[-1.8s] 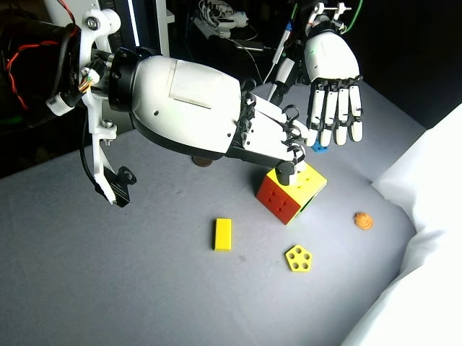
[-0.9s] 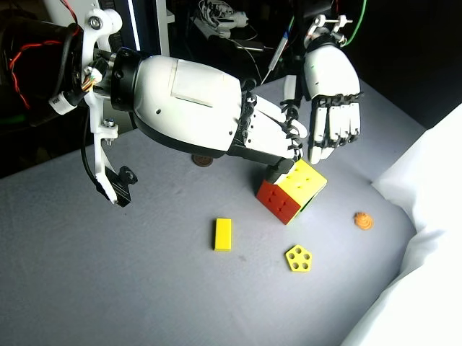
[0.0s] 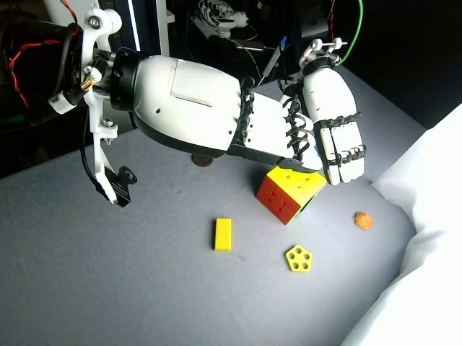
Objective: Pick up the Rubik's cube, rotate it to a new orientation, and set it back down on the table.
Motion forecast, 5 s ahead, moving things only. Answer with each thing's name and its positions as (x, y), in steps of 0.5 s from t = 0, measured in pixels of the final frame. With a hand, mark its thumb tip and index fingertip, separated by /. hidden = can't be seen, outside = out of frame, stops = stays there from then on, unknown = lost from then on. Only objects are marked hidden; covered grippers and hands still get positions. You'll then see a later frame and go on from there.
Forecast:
Rubik's cube: (292, 191) (292, 191) (292, 191) (292, 191) (291, 191) (291, 192) (290, 192) (288, 191) (287, 189) (291, 182) (294, 176)
left robot hand: (242, 118)/(312, 128) (242, 117)/(311, 126) (242, 116)/(311, 123) (242, 115)/(310, 121) (242, 114)/(310, 120) (242, 113)/(310, 119) (242, 113)/(310, 119) (241, 114)/(309, 120) (239, 117)/(306, 124) (229, 123)/(300, 132) (220, 129)/(293, 140)
right robot hand: (287, 141)/(334, 184) (284, 147)/(332, 193) (282, 153)/(330, 202) (280, 159)/(328, 211) (278, 162)/(329, 214) (276, 166)/(329, 217) (275, 166)/(327, 217) (274, 167)/(321, 214) (273, 165)/(312, 206) (277, 156)/(317, 200) (280, 146)/(322, 195)

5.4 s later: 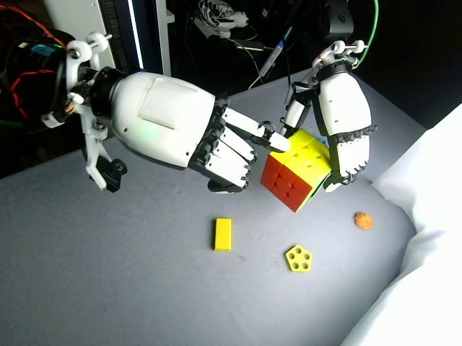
left robot hand: (213, 133)/(288, 146) (215, 139)/(282, 149) (214, 143)/(271, 154) (215, 144)/(271, 152) (217, 143)/(271, 150) (217, 138)/(276, 144) (217, 132)/(280, 137) (221, 132)/(287, 139) (225, 133)/(291, 141) (224, 141)/(288, 152) (225, 146)/(290, 159)

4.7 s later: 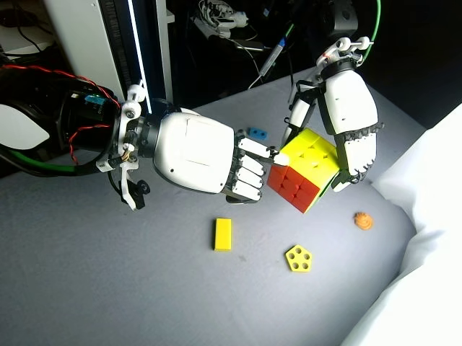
Rubik's cube: (305, 170) (305, 170) (306, 169) (309, 167) (314, 165) (317, 165) (321, 165) (323, 165) stops
left robot hand: (222, 148)/(287, 161) (227, 146)/(292, 157) (230, 144)/(294, 155) (229, 145)/(290, 155) (228, 147)/(284, 158) (231, 150)/(284, 163) (233, 154)/(284, 168) (235, 156)/(285, 170) (236, 157)/(286, 171) stops
right robot hand: (285, 143)/(334, 190) (285, 143)/(334, 190) (285, 143)/(335, 189) (286, 144)/(339, 186) (289, 147)/(346, 184) (291, 147)/(350, 184) (294, 148)/(353, 184) (295, 149)/(355, 184) stops

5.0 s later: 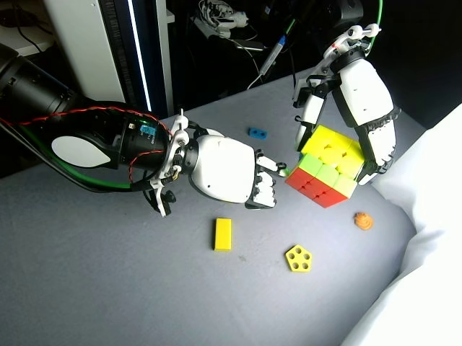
Rubik's cube: (326, 166) (329, 166) (326, 167) (314, 169) (301, 171) (290, 174) (286, 176) (285, 177) stops
left robot hand: (239, 159)/(289, 173) (242, 160)/(290, 174) (243, 165)/(293, 183) (248, 133)/(310, 148) (253, 100)/(326, 113) (259, 86)/(346, 105) (261, 91)/(348, 114) (260, 93)/(344, 117) (256, 101)/(337, 125) (242, 143)/(313, 174) (239, 136)/(292, 154)
right robot hand: (297, 149)/(359, 184) (300, 150)/(363, 183) (297, 149)/(359, 185) (288, 149)/(344, 186) (279, 150)/(329, 187) (270, 150)/(317, 189) (265, 151)/(311, 190) (261, 148)/(324, 192) (258, 146)/(323, 190) (265, 143)/(337, 182) (265, 131)/(328, 175)

